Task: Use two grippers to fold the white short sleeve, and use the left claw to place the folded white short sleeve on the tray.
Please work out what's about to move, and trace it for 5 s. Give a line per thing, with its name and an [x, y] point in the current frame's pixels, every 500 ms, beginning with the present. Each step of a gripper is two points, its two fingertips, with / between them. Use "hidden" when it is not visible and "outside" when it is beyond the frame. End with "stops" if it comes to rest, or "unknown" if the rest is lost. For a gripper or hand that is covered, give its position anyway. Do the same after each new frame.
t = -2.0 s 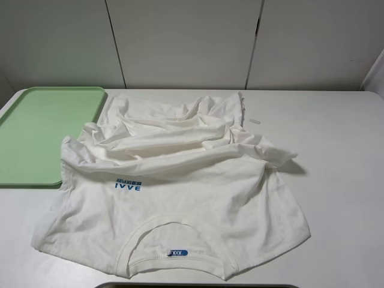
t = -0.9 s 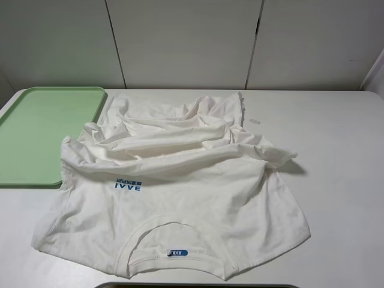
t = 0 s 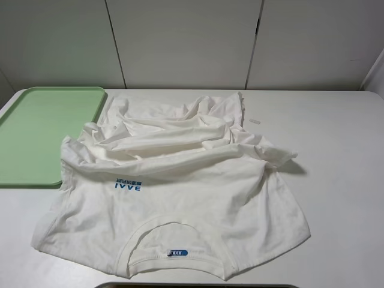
left gripper: outside outside outside [20, 172]/[18, 151] [36, 208]/[41, 146] [51, 213]/[64, 148] [61, 203]/[72, 148] [64, 191]/[73, 142] [74, 188]/[85, 143] [81, 190]/[92, 148] [83, 193]/[93, 153]
right gripper: outside outside outside [290, 156]/[285, 131] [274, 204]/[272, 141] [258, 203]/[255, 140] [254, 197]/[248, 144] [254, 176]/[255, 127] [247, 173]/[247, 130] [249, 174]/[249, 135] [257, 173]/[257, 135]

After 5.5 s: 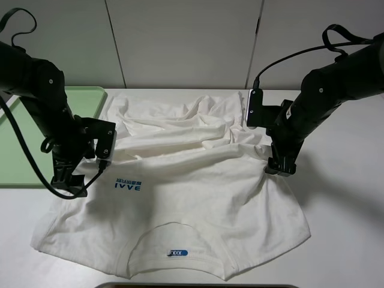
white short-sleeve shirt: [173, 188] [173, 188] [173, 188] [174, 188] [174, 187] [174, 172] [175, 152] [176, 122] [174, 88] [181, 74] [185, 63]
left gripper: [86, 195]/[94, 157] [83, 192]/[90, 159] [85, 185]/[89, 160] [87, 176]/[89, 167] [88, 169]/[89, 165] [80, 146]/[80, 142] [68, 118]/[69, 114] [44, 86]/[45, 82] outside outside outside
right gripper: [265, 171]/[266, 135] [265, 170]/[265, 137] [265, 165]/[265, 143] [264, 161]/[264, 153] [265, 157]/[265, 153] [276, 139]/[277, 135] [291, 116]/[292, 112] [313, 86]/[315, 81] [345, 21]/[346, 18] outside outside

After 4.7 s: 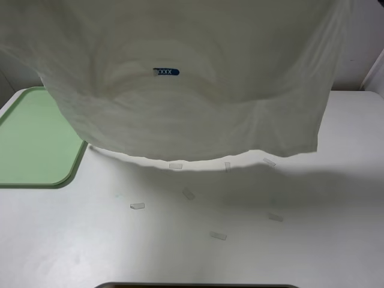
white short-sleeve shirt: [186, 71] [187, 60] [191, 57] [194, 72] [192, 87] [192, 103] [194, 115] [201, 121] [212, 128] [219, 135] [226, 143]
left gripper: outside outside outside outside outside outside outside outside [58, 28]/[58, 24] [85, 60]/[85, 56] [113, 91]/[112, 87]
right gripper: outside outside outside outside outside outside outside outside [364, 42]/[365, 38] [343, 53]/[344, 49] [323, 64]/[323, 59]

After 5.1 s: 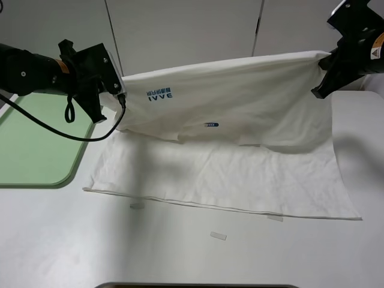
white short-sleeve shirt: [227, 144] [226, 156] [226, 167] [226, 169] [226, 171] stops
left gripper: [117, 96]/[116, 92] [106, 119]/[106, 116] [95, 143]/[95, 139] [102, 150]/[104, 145] [109, 157]/[112, 152] [113, 162]/[118, 156] [115, 164]/[120, 158] [112, 145]/[117, 138] [109, 125]/[114, 117] [109, 121]/[113, 112] [109, 121]/[113, 112]
right gripper: [319, 65]/[319, 61] [318, 100]/[318, 96] [317, 136]/[317, 131] [325, 150]/[329, 150] [333, 165]/[340, 168] [343, 169]/[352, 175] [353, 162]/[364, 169] [338, 140]/[367, 142] [323, 118]/[371, 115] [306, 152]/[354, 149] [309, 189]/[356, 187]

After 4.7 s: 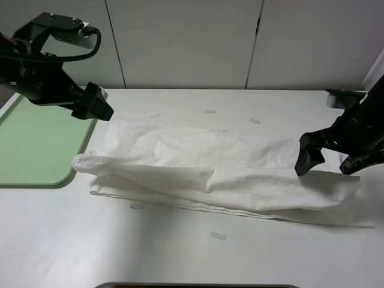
left gripper: [109, 121]/[113, 112] [109, 121]/[113, 112] [109, 121]/[113, 112] [109, 121]/[113, 112] [109, 121]/[113, 112] [109, 121]/[113, 112] [108, 121]/[113, 112] [108, 122]/[113, 113] [107, 123]/[112, 113] [91, 120]/[96, 109] [52, 109]/[58, 97]
right gripper: [299, 175]/[344, 173] [317, 200]/[365, 199] [323, 170]/[374, 169] [277, 167]/[319, 168] [248, 206]/[287, 193] [247, 208]/[285, 189] [248, 202]/[287, 188] [268, 231]/[309, 216] [271, 184]/[311, 170] [309, 152]/[333, 150] [328, 158]/[332, 161]

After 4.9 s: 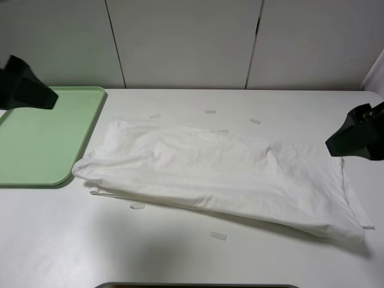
right gripper: [329, 154]/[333, 154] [321, 184]/[327, 195] [317, 178]/[322, 190] [314, 173]/[320, 185] [311, 156]/[315, 167] [308, 140]/[311, 151] [315, 165]/[329, 165] [330, 170]/[374, 170] [324, 184]/[369, 185] [320, 193]/[363, 193] [328, 193]/[353, 192]

